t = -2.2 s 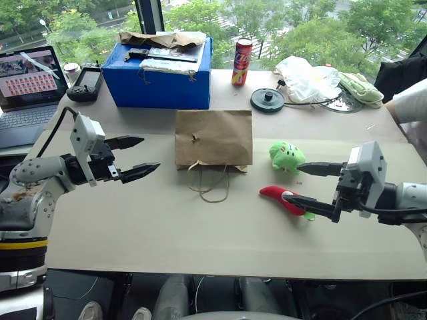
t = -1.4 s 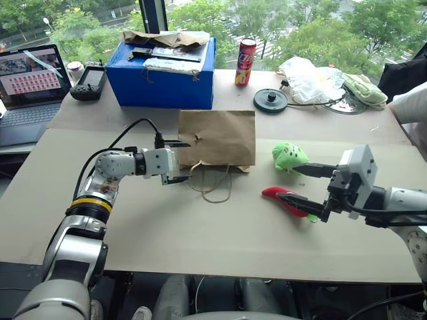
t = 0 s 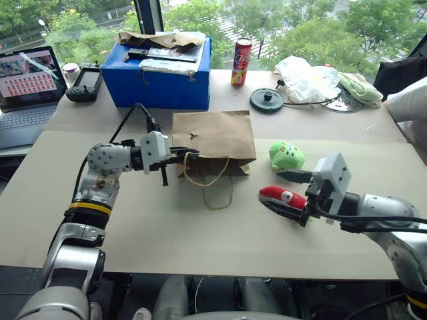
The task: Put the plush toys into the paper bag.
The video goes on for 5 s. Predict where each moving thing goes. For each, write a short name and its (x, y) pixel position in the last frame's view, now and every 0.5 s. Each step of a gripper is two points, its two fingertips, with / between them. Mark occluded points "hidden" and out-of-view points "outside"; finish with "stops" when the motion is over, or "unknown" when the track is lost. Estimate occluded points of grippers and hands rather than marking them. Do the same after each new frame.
green plush toy: (288, 157) (288, 157) (288, 157) (288, 157) (288, 157) (285, 157) (282, 156) (285, 151) (285, 143) (256, 152) (242, 157)
left gripper: (199, 151)/(199, 155) (203, 136)/(203, 139) (209, 127)/(209, 131) (211, 123)/(211, 126) (207, 126)/(207, 129) (206, 128)/(206, 130) (207, 127)/(207, 130) (207, 126)/(207, 129) (207, 124)/(207, 127) (209, 123)/(209, 126) (211, 123)/(211, 125)
right gripper: (276, 173)/(258, 199) (252, 171)/(240, 190) (236, 170)/(229, 180) (227, 168)/(224, 172) (244, 161)/(240, 164) (274, 149)/(266, 158) (283, 146)/(275, 161) (288, 146)/(282, 159) (290, 139)/(286, 149) (262, 152)/(258, 155) (249, 157)/(245, 159)

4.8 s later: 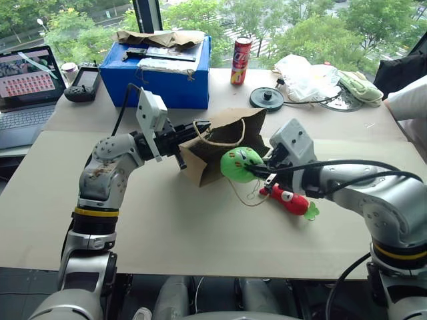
green plush toy: (242, 165) (238, 147) (233, 139) (233, 142) (235, 143) (235, 143) (234, 142) (233, 142) (235, 143) (235, 143) hidden
red chili plush toy: (288, 201) (288, 201) (288, 201) (288, 201) (288, 201) (288, 201) (286, 193) (286, 168) (277, 169) (229, 160) (213, 158)
right gripper: (248, 165)/(245, 167) (244, 145)/(241, 149) (240, 131)/(234, 139) (247, 122)/(234, 139) (274, 142)/(259, 159) (291, 176)/(283, 188) (299, 192)/(295, 197) (299, 170)/(295, 174) (289, 169)/(285, 174) (239, 160)/(235, 165) (219, 148)/(213, 158)

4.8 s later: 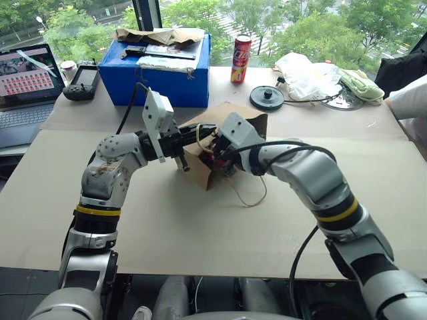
brown paper bag: (223, 144) (223, 144) (223, 144) (223, 144) (225, 144) (238, 146) (245, 154) (244, 153) (247, 151) stops
green plush toy: hidden (235, 143) (235, 143) (235, 143) (232, 137) hidden hidden hidden (254, 152) stops
red chili plush toy: (213, 158) (213, 158) (213, 158) (213, 158) hidden hidden hidden hidden (238, 164) stops
left gripper: (216, 125)/(216, 129) (216, 125)/(216, 129) (217, 126)/(217, 129) (217, 127)/(217, 129) (222, 122)/(222, 125) (233, 117)/(233, 120) (219, 125)/(219, 128) (221, 124)/(224, 136) (213, 113)/(225, 134) (200, 125)/(214, 144) (200, 140)/(213, 159)
right gripper: (215, 151)/(211, 156) (225, 143)/(217, 162) (238, 169)/(228, 187) (238, 181)/(232, 191) (241, 152)/(239, 155) (242, 127)/(240, 131) (238, 149)/(235, 152) (249, 148)/(239, 157) (266, 138)/(247, 164) (264, 148)/(252, 166) (251, 158)/(249, 163)

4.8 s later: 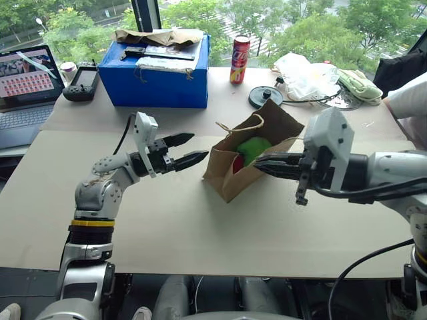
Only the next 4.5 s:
brown paper bag: (250, 151) (251, 149) (251, 147) (251, 146) (252, 145) (249, 146) (234, 155) (230, 178) (228, 195) (227, 192)
green plush toy: (254, 152) hidden hidden hidden hidden hidden hidden hidden (244, 195) (244, 195)
red chili plush toy: (238, 164) hidden hidden hidden hidden hidden hidden hidden hidden (215, 195)
left gripper: (195, 135)/(209, 152) (207, 147)/(220, 169) (217, 157)/(229, 181) (220, 156)/(229, 172) (224, 155)/(229, 163) (221, 155)/(224, 157) (198, 155)/(200, 158) (191, 174)/(193, 177) (190, 188)/(192, 198) (183, 176)/(186, 209)
right gripper: (256, 159)/(254, 165) (244, 157)/(241, 161) (235, 155)/(232, 158) (237, 155)/(234, 157) (239, 154)/(237, 157) (253, 155)/(251, 158) (290, 145)/(289, 150) (306, 147)/(304, 150) (300, 158)/(299, 161) (296, 162)/(296, 165)

